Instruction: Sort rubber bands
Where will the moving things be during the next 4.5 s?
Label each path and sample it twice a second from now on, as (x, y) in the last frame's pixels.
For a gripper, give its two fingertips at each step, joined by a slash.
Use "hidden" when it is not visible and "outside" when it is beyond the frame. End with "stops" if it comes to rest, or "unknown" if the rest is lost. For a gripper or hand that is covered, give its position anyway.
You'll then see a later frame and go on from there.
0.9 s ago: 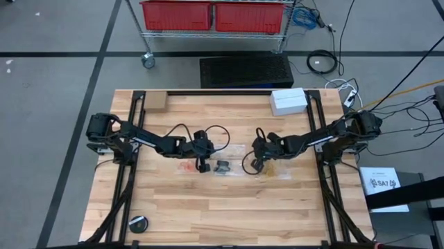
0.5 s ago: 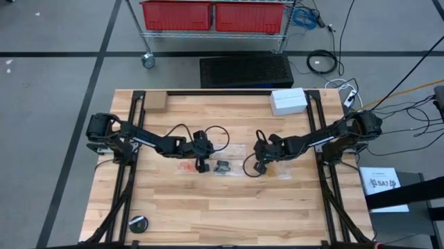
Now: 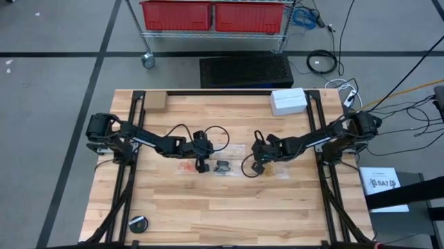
robot's left gripper: (214, 152)/(214, 152) (214, 152)/(214, 152) (209, 145)/(209, 145) (188, 140)/(188, 140) (173, 132)/(174, 133) (169, 128)/(170, 129) (170, 126)/(170, 127) stops
robot's right gripper: (257, 155)/(257, 155) (255, 152)/(255, 152) (254, 155)/(254, 155) (261, 154)/(261, 154) (270, 145)/(270, 145) (277, 139)/(277, 139) (276, 134)/(276, 134) stops

